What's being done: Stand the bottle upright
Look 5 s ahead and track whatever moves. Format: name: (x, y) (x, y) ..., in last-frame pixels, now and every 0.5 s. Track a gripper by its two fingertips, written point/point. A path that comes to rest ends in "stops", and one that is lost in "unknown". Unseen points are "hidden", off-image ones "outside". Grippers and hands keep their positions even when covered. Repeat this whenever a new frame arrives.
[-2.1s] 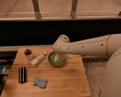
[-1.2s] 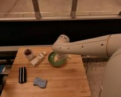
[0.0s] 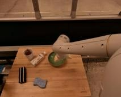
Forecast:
robot's right gripper: (56, 61)/(69, 58) (55, 58)/(68, 55) (46, 51)/(59, 48) (42, 50)/(55, 47) (41, 52)/(53, 49) (37, 55)/(49, 51) (36, 56)/(47, 52) (36, 56)/(47, 52) (36, 56)/(47, 53) (36, 56)/(47, 53) (36, 56)/(46, 53)

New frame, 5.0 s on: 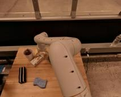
white cup holding dark fruit: (29, 54) (29, 54) (27, 55) (24, 55) stops
robot's right gripper: (36, 56)/(46, 53) (36, 58)/(46, 55) (32, 57)/(42, 54) (31, 58)/(41, 54) (35, 57)/(46, 54) (34, 56)/(44, 53) (34, 55)/(44, 52) (35, 55)/(46, 53) (34, 55)/(44, 52) (34, 55)/(44, 52) (34, 55)/(44, 52)

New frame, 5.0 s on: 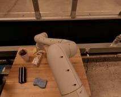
robot's right gripper: (34, 55)/(44, 52) (33, 55)/(43, 52) (35, 55)/(45, 52) (35, 56)/(45, 53) (33, 56)/(43, 53) (32, 57)/(43, 54) (34, 56)/(44, 52) (35, 55)/(46, 52) (34, 55)/(45, 52) (34, 56)/(44, 53) (34, 56)/(44, 53)

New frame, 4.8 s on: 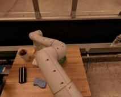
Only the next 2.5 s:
robot's right gripper: (34, 56)/(44, 54) (34, 56)/(44, 53) (34, 56)/(44, 53) (37, 55)/(41, 54) (39, 54)/(39, 53) (39, 51)/(39, 51)

